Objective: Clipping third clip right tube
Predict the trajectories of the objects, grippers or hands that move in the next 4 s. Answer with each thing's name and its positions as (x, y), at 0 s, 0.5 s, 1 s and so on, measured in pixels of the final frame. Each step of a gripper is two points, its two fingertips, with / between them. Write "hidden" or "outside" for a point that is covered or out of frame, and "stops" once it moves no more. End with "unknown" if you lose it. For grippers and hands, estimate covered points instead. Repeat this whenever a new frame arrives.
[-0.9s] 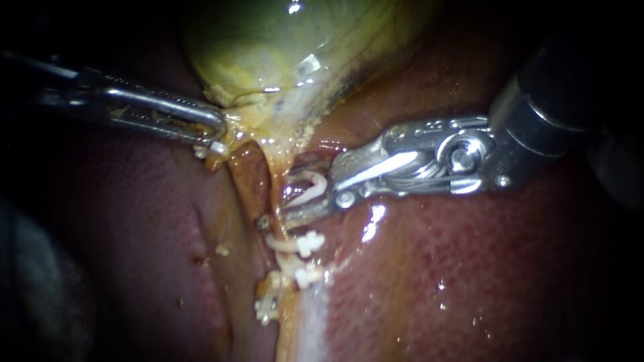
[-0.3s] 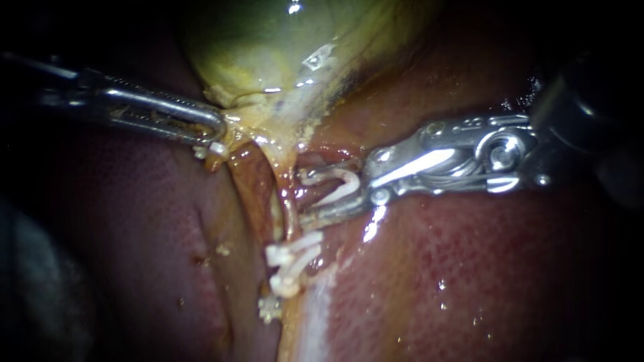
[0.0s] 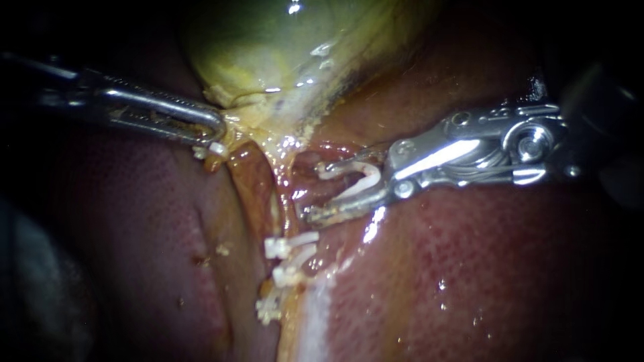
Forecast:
white surgical clip: (348, 185) (345, 185) (328, 199) (297, 195) (270, 191) (259, 163) (253, 142) (248, 143) (254, 147)
pale orange tissue tube: (291, 237) (291, 237) (289, 237) (288, 237) (285, 237) (281, 231) stops
right gripper: (319, 169)/(304, 216) (312, 170)/(304, 217) (292, 183)/(285, 231) (261, 182)/(252, 222) (232, 178)/(224, 211) (222, 151)/(208, 181) (217, 130)/(204, 159) (201, 139)/(202, 156) (209, 144)/(209, 156)

